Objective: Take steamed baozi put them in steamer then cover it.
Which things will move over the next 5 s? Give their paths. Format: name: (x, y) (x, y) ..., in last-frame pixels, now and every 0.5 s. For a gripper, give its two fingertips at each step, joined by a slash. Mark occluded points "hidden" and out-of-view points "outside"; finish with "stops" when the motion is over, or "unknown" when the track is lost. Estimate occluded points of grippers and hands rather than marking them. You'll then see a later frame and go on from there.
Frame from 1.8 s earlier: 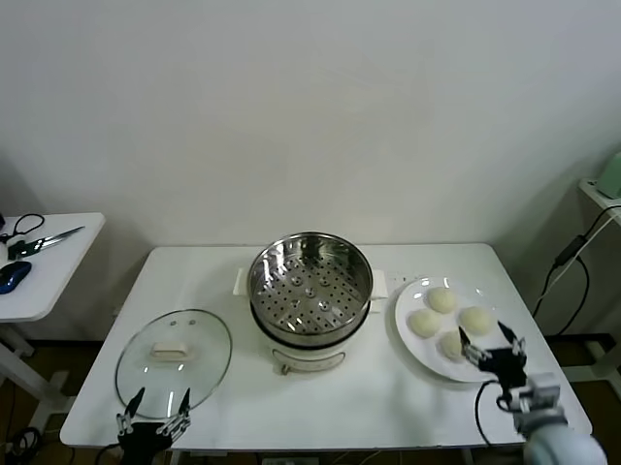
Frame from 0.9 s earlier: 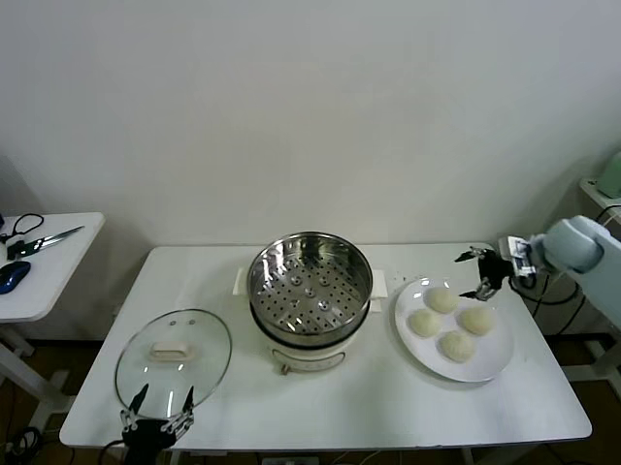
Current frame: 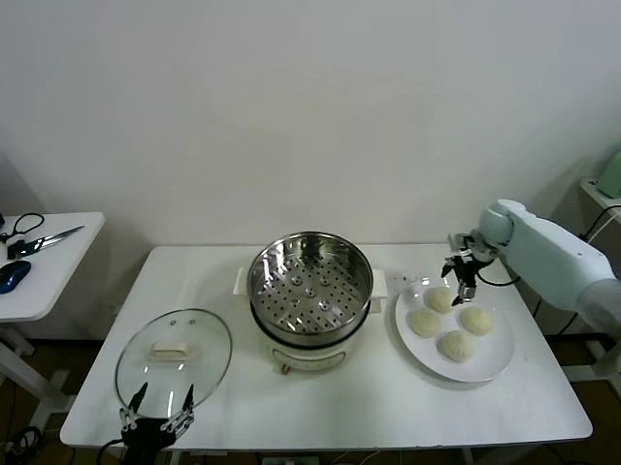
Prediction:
white baozi: (441, 299) (441, 298) (440, 296) (440, 286) (399, 236) (346, 236) (324, 255) (318, 259) (312, 264) stops
robot's left gripper: (147, 382)/(192, 383) (149, 384)/(194, 385) (149, 383)/(193, 385) (149, 382)/(194, 384) (152, 377)/(197, 379) (152, 372)/(197, 375) (151, 371)/(196, 373) (150, 372)/(195, 374) (151, 372)/(196, 373) stops
robot's right gripper: (446, 282)/(454, 310) (441, 286)/(448, 314) (440, 289)/(446, 313) (440, 273)/(447, 295) (381, 204)/(400, 226) (318, 244)/(347, 257) (307, 256)/(334, 264) (302, 264)/(328, 271) (300, 251)/(333, 263) (383, 215)/(411, 242) (446, 276)/(461, 310)

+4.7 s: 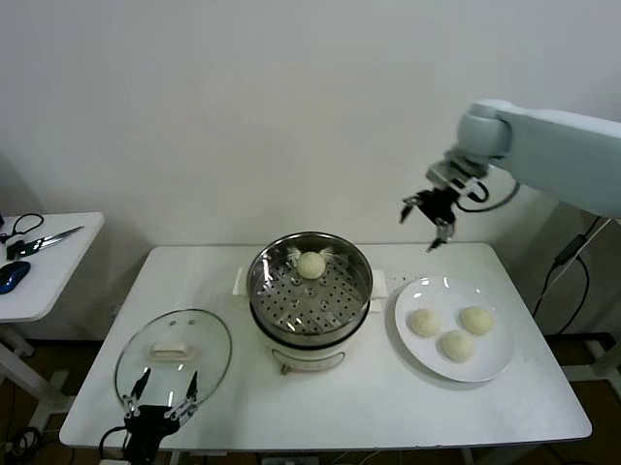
white baozi: (424, 323) (424, 323) (424, 323) (423, 322) (425, 313) (408, 257) (335, 239) (285, 273) (277, 286) stops
robot's right gripper: (424, 238)/(446, 270) (446, 290)/(458, 324) (432, 302)/(439, 334) (423, 307)/(428, 336) (424, 302)/(428, 326) (404, 235)/(412, 262) (315, 232)/(323, 261) (279, 266)/(286, 293) (276, 274)/(281, 301) (303, 242)/(313, 275) (420, 258)/(433, 292)

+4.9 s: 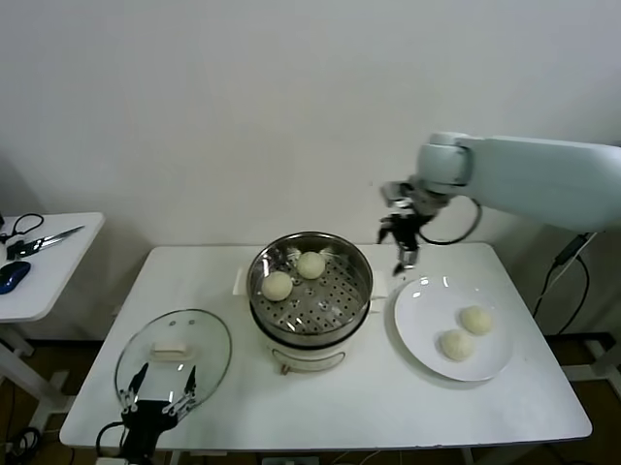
white baozi: (457, 346) (457, 346) (456, 345) (453, 339) (450, 316) (408, 267) (349, 268) (314, 307) (306, 316) stops
robot's right gripper: (401, 250)/(414, 283) (455, 297)/(467, 332) (459, 322)/(470, 357) (453, 331)/(462, 361) (448, 319)/(457, 345) (397, 235)/(418, 258) (324, 269)/(355, 280) (298, 311)/(329, 317) (288, 314)/(325, 320) (306, 283)/(344, 294) (408, 230)/(435, 259)

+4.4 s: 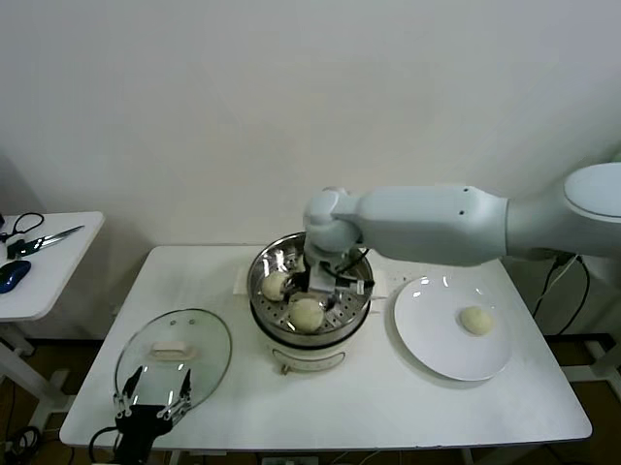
white baozi: (475, 320) (475, 320) (475, 320) (475, 320) (475, 318) (475, 317) (427, 295) (379, 274) (340, 260) (337, 278) (336, 286)
robot's right gripper: (294, 297)/(333, 306) (387, 231)/(417, 257) (469, 257)/(487, 289) (483, 293)/(496, 325) (475, 303)/(485, 334) (475, 306)/(484, 333) (458, 265)/(467, 291) (378, 223)/(388, 252) (336, 253)/(348, 281) (334, 271)/(345, 299) (333, 271)/(346, 302)

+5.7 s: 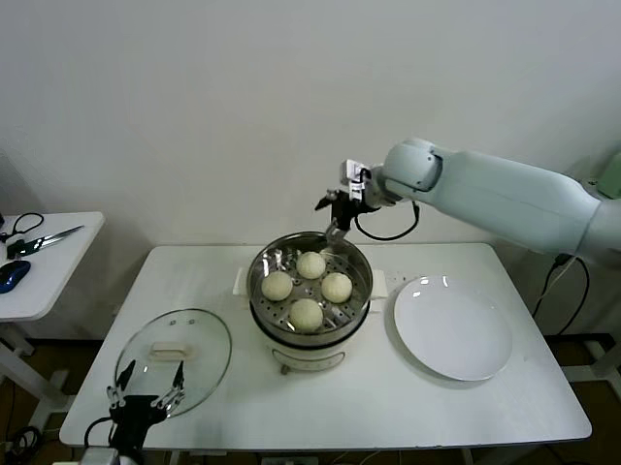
glass lid with white handle: (174, 363) (174, 363) (174, 363) (174, 363) (174, 363) (174, 363) (174, 363) (174, 363) (171, 360) (155, 334) (161, 296)
robot's left gripper: (135, 359)/(182, 360) (130, 334)/(177, 333) (121, 320)/(170, 323) (95, 312)/(148, 320) (129, 342)/(159, 359) (149, 347)/(166, 365) (157, 334)/(169, 353) (157, 326)/(165, 343) (162, 332)/(164, 337) (145, 315)/(147, 317) (124, 257)/(126, 260)
robot's right gripper: (319, 206)/(315, 241) (394, 165)/(367, 190) (481, 209)/(443, 222) (511, 313)/(470, 316) (504, 348)/(463, 348) (502, 363)/(460, 362) (502, 373)/(460, 371) (500, 380)/(458, 378) stops

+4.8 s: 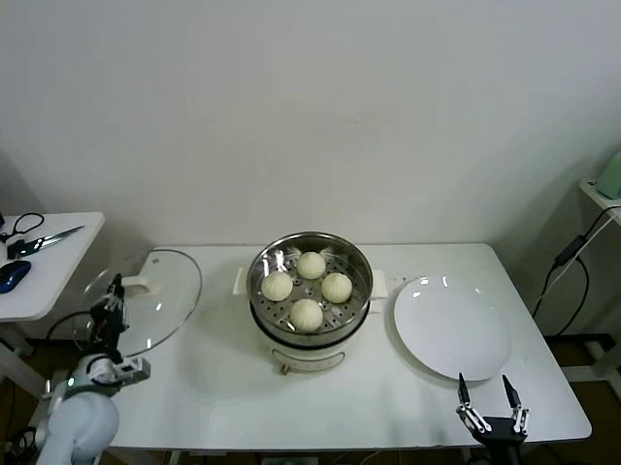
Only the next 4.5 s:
glass lid with white handle: (137, 303) (196, 286) (257, 274) (307, 275) (309, 283) stops
robot's left gripper: (120, 279)/(122, 281) (162, 244)/(164, 247) (238, 240)/(240, 243) (295, 241)/(295, 243) (300, 249)/(300, 252) (299, 247)/(299, 249) (298, 250)/(298, 253) (300, 251)/(302, 261) (293, 239)/(308, 266) (235, 259)/(268, 283)
robot's right gripper: (501, 382)/(458, 380) (500, 374)/(457, 372) (496, 367)/(453, 366) (502, 369)/(458, 368) (504, 374)/(461, 372) (502, 377)/(458, 375) (500, 378)/(457, 377) (499, 376)/(456, 375) (497, 375)/(453, 372) (498, 368)/(455, 365)

